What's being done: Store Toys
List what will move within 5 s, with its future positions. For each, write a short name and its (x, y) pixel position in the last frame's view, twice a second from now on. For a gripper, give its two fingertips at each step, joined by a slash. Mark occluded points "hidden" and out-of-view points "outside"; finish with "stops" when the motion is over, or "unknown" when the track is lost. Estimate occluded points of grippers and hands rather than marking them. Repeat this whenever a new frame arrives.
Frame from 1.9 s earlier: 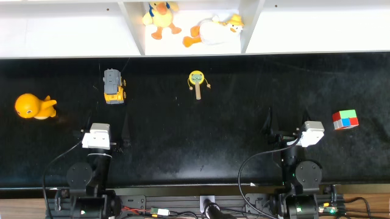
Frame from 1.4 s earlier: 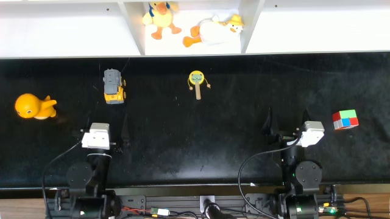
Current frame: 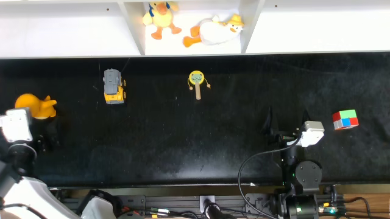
yellow rubber dinosaur toy: (35, 106) (35, 106) (35, 106) (35, 107) (35, 99) (32, 64) (35, 49) (35, 46) (31, 40) stops
robot's left gripper: (23, 121)/(57, 118) (7, 118)/(41, 113) (9, 107)/(41, 103) (15, 111)/(36, 107) (25, 106)/(28, 105) (19, 62)/(22, 62) (23, 48)/(27, 47) (24, 47)/(27, 45) (21, 43)/(24, 42) (26, 38)/(29, 37) (15, 41)/(41, 32)

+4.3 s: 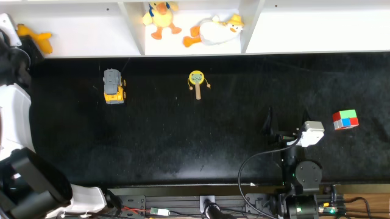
grey and yellow toy truck: (114, 86) (114, 86) (114, 86) (114, 86) (114, 86) (114, 86) (114, 86) (111, 84) (107, 81) (103, 77) (107, 43)
robot's left gripper: (24, 41)/(27, 40) (24, 38)/(31, 36) (14, 43)/(45, 32) (14, 47)/(46, 35) (17, 71)/(51, 59) (82, 101)/(112, 98) (102, 95)/(129, 93) (107, 90)/(120, 89) (103, 95)/(116, 94) (92, 82)/(107, 81) (97, 48)/(111, 46)

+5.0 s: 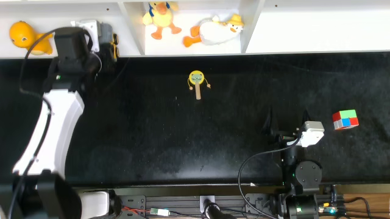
robot's left gripper: (97, 48)/(111, 46) (90, 47)/(120, 44) (78, 92)/(112, 88) (94, 108)/(128, 113) stops
robot's right gripper: (273, 107)/(305, 110) (273, 107)/(305, 110) (273, 107)/(305, 110) (273, 107)/(305, 110) (273, 107)/(305, 110) (273, 107)/(305, 110) (260, 118)/(290, 123) (239, 120)/(269, 127) (205, 89)/(233, 97) (191, 92)/(218, 97) (193, 92)/(221, 92)

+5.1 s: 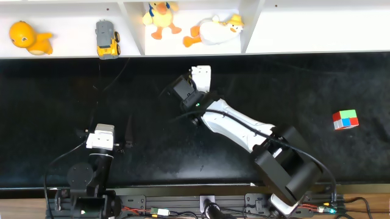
yellow rattle drum: (197, 83) (197, 83) (197, 83) hidden hidden hidden (270, 33) stops
robot's right gripper: (191, 92)/(219, 91) (189, 97)/(209, 94) (197, 95)/(200, 95) (237, 107)/(240, 106) (276, 99)/(279, 99) (271, 61)/(274, 60) (270, 46)/(273, 45) (259, 49)/(285, 42) (280, 98)/(313, 95) (281, 111)/(314, 107) (327, 132)/(359, 130)

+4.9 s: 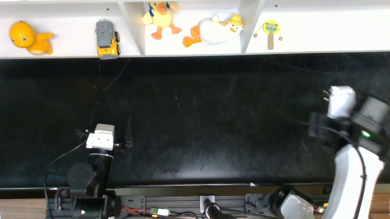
multicoloured puzzle cube: hidden hidden (346, 119) (346, 119) (346, 119) (347, 88) (349, 49) (338, 30) (334, 32) stops
robot's right gripper: (317, 123)/(349, 122) (340, 138)/(367, 135) (336, 128)/(363, 126) (339, 123)/(359, 123) (341, 122)/(355, 122) (343, 91)/(359, 90) (345, 53)/(361, 52) (335, 33)/(350, 32) (324, 38)/(354, 37) (324, 63)/(358, 65) (269, 98)/(302, 98)

